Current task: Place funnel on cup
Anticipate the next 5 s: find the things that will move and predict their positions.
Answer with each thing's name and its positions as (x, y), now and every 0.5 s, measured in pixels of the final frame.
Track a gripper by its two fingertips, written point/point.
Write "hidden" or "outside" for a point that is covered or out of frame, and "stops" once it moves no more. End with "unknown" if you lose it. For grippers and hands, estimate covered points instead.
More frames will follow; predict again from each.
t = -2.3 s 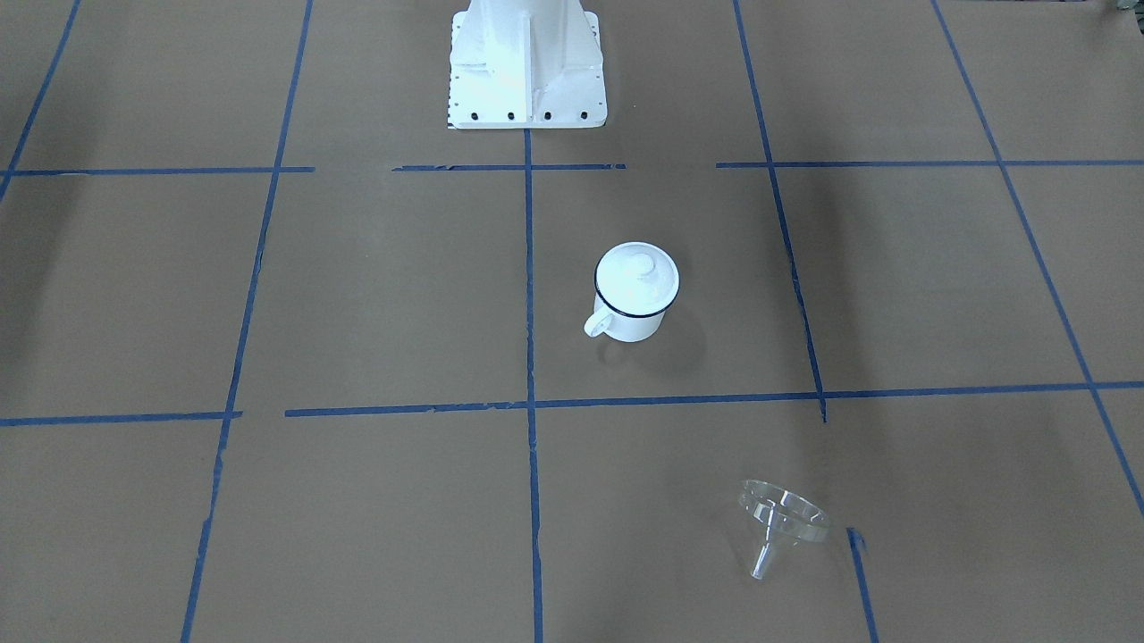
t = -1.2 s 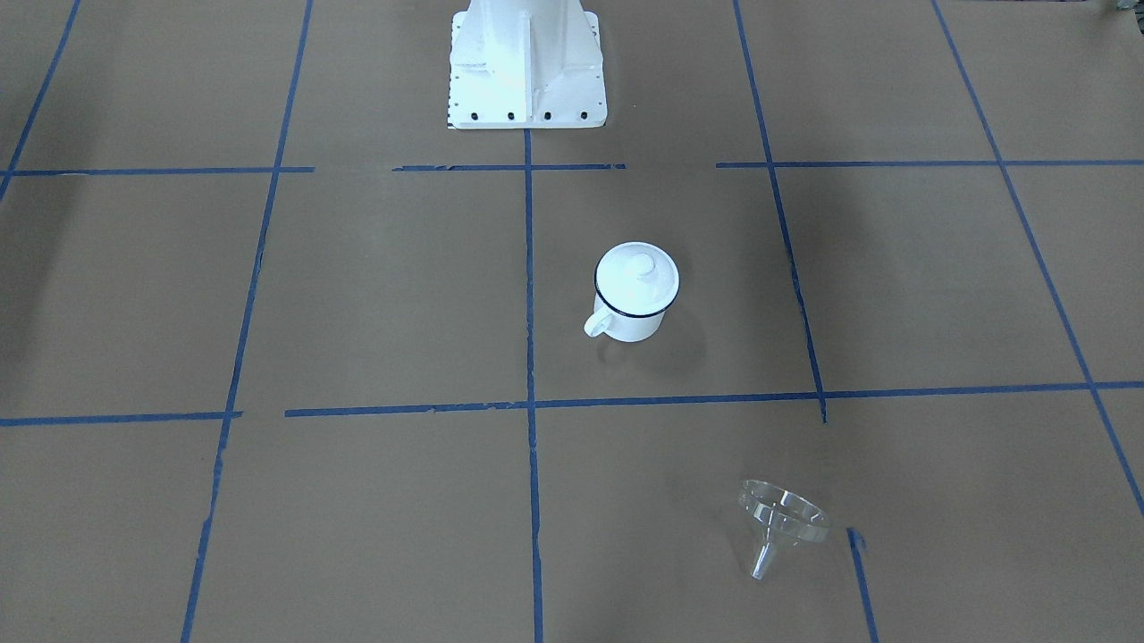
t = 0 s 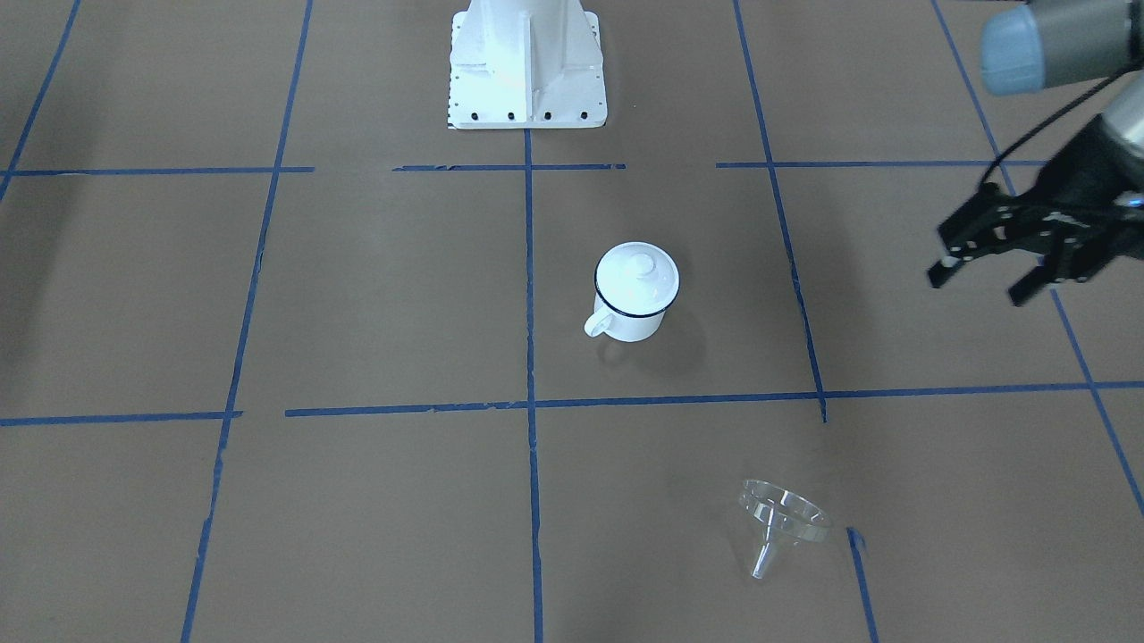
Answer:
white round lid: (636, 277) (636, 277) (636, 277) (636, 277) (636, 276) (636, 275) (636, 274) (670, 265) (730, 251) (758, 260) (758, 287)
robot's left gripper: (1008, 300)/(931, 284) (744, 266)/(673, 271) (678, 264)/(613, 277) (674, 264)/(610, 278) (679, 266)/(615, 280) (665, 272)/(627, 280) (655, 270)/(632, 274) (676, 246)/(651, 249) (758, 227)/(733, 227) (782, 271)/(759, 269) (775, 285)/(753, 284)

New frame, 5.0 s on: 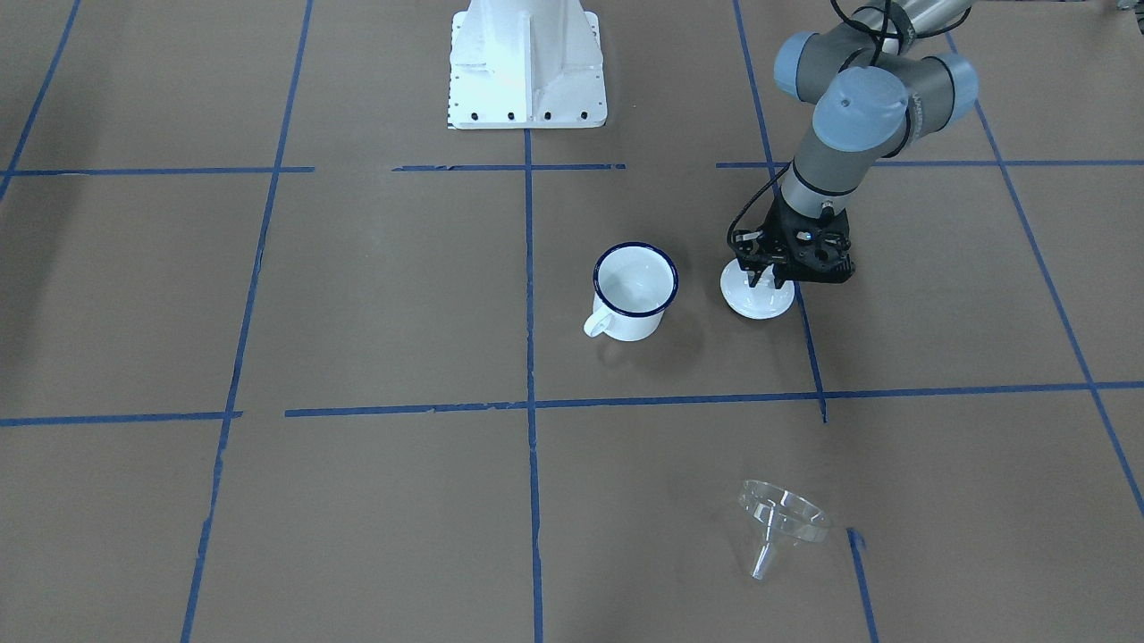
clear plastic funnel: (781, 520) (781, 520) (781, 520) (781, 520) (781, 520) (781, 520) (780, 520) (773, 522) (766, 523) (727, 447) (706, 311)
robot's left gripper: (775, 285)/(754, 284) (778, 281)/(736, 278) (806, 295)/(743, 295) (812, 353)/(776, 371) (810, 432)/(812, 459) (801, 477)/(815, 512) (794, 498)/(808, 535) (792, 523)/(795, 532) (788, 527)/(789, 528) (746, 457)/(747, 459) (710, 298)/(709, 299)

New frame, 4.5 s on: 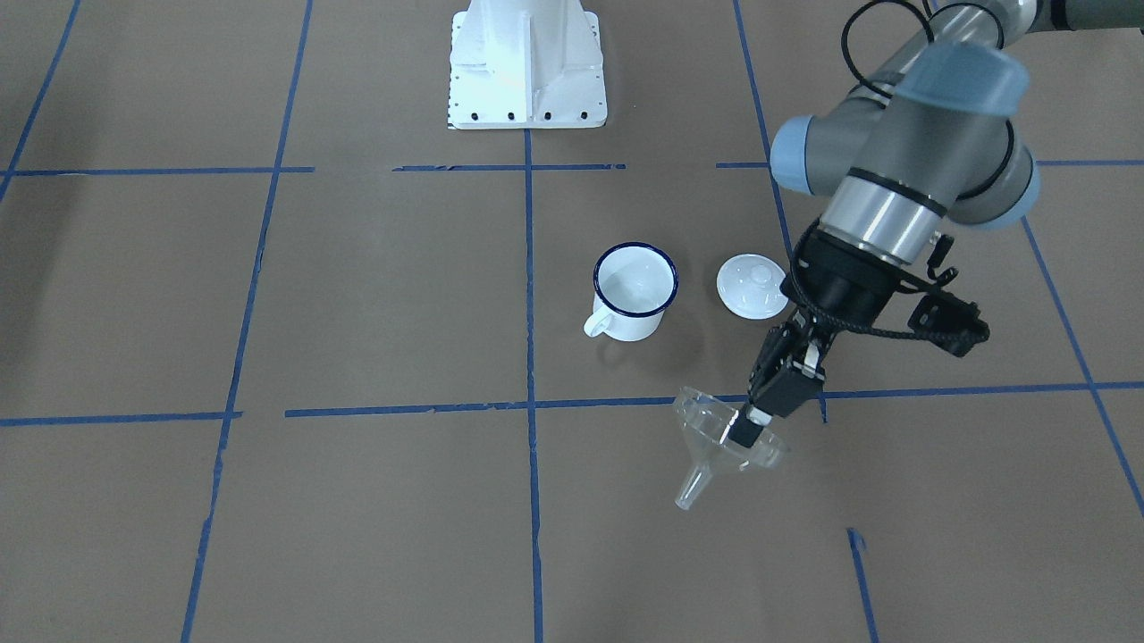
clear plastic funnel: (724, 441) (704, 303) (684, 248) (662, 264) (651, 274) (642, 282) stops
robot's left gripper: (744, 447)/(744, 449) (705, 290)/(704, 291) (646, 247)/(643, 248) (628, 269)/(625, 270) (615, 297)/(613, 298) (616, 299)/(612, 301) (632, 275)/(594, 292) (757, 262)/(681, 269) (1113, 303)/(1013, 290) outside outside

